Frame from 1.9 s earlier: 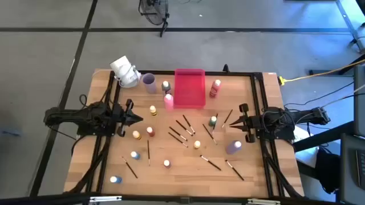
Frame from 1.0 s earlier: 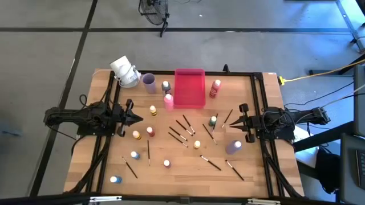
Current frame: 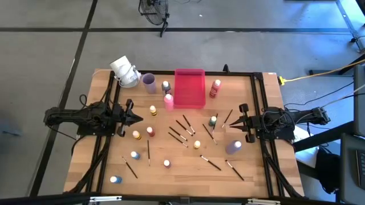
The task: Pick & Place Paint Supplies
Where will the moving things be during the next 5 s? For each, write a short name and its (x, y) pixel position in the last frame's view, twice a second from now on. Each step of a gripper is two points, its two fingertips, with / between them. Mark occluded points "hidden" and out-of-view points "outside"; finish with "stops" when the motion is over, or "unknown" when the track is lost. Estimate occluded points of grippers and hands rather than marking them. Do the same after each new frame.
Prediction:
robot's right gripper: (230, 127)/(229, 125) (232, 126)/(232, 125) (232, 112)/(232, 110) (226, 98)/(230, 91) (222, 75)/(229, 70) (212, 70)/(220, 66) (212, 78)/(220, 75) (215, 83)/(223, 80) stops

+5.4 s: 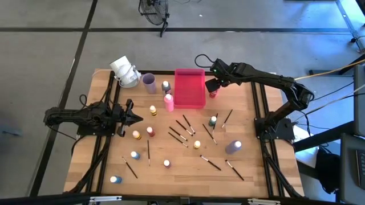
red paint bottle: (215, 89) (215, 88) (216, 87) (214, 77) (206, 66) (201, 65) (199, 71) stops
robot's right gripper: (214, 84)/(220, 81) (215, 83)/(219, 81) (217, 82)/(220, 80) (215, 77)/(218, 75) (211, 56)/(215, 55) (202, 61)/(206, 60) (200, 65)/(204, 64) (201, 65)/(205, 64) (201, 65)/(205, 64) (197, 66)/(205, 63) (196, 67)/(205, 63)

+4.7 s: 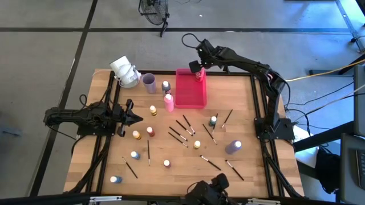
robot's right gripper: (195, 66)/(204, 63) (196, 77)/(204, 72) (203, 105)/(210, 97) (208, 120)/(212, 110) (214, 120)/(218, 110) (213, 119)/(219, 111) (212, 121)/(218, 112) (210, 124)/(215, 115) (212, 125)/(217, 116) (211, 125)/(216, 116) (212, 123)/(215, 118)

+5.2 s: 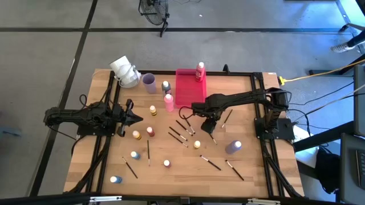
robot's right gripper: (212, 123)/(215, 119) (211, 118)/(214, 113) (202, 92)/(205, 88) (200, 82)/(204, 79) (200, 81)/(204, 79) (200, 81)/(204, 78) (200, 83)/(204, 81) (200, 83)/(204, 81) (200, 82)/(204, 80) (200, 87)/(204, 84) (201, 89)/(205, 87)

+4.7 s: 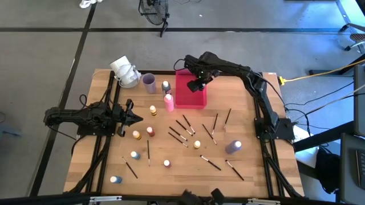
robot's right gripper: (201, 88)/(205, 85) (201, 90)/(205, 87) (201, 91)/(205, 89) (201, 91)/(205, 89) (200, 91)/(205, 88) (199, 91)/(204, 88) (199, 91)/(204, 88) (199, 90)/(205, 87) (195, 85)/(200, 82) (192, 82)/(197, 77) (193, 98)/(197, 91)

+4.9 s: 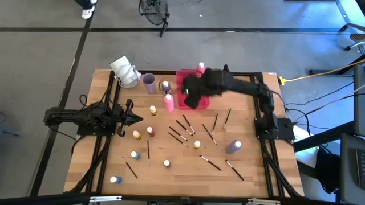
robot's left gripper: (143, 120)/(143, 120) (143, 120)/(143, 120) (143, 119)/(143, 120) (143, 120)/(143, 120) (143, 120)/(143, 120) (143, 118)/(143, 119) (143, 117)/(143, 117) (143, 117)/(143, 117) (139, 114)/(139, 114) (141, 110)/(141, 111) (149, 111)/(149, 111)
robot's right gripper: (194, 93)/(198, 86) (192, 115)/(198, 108) (204, 121)/(210, 113) (213, 111)/(219, 104) (227, 103)/(234, 99) (216, 115)/(221, 108) (196, 124)/(196, 115) (200, 117)/(200, 109) (201, 119)/(200, 111) (201, 119)/(200, 111) (202, 122)/(200, 114)

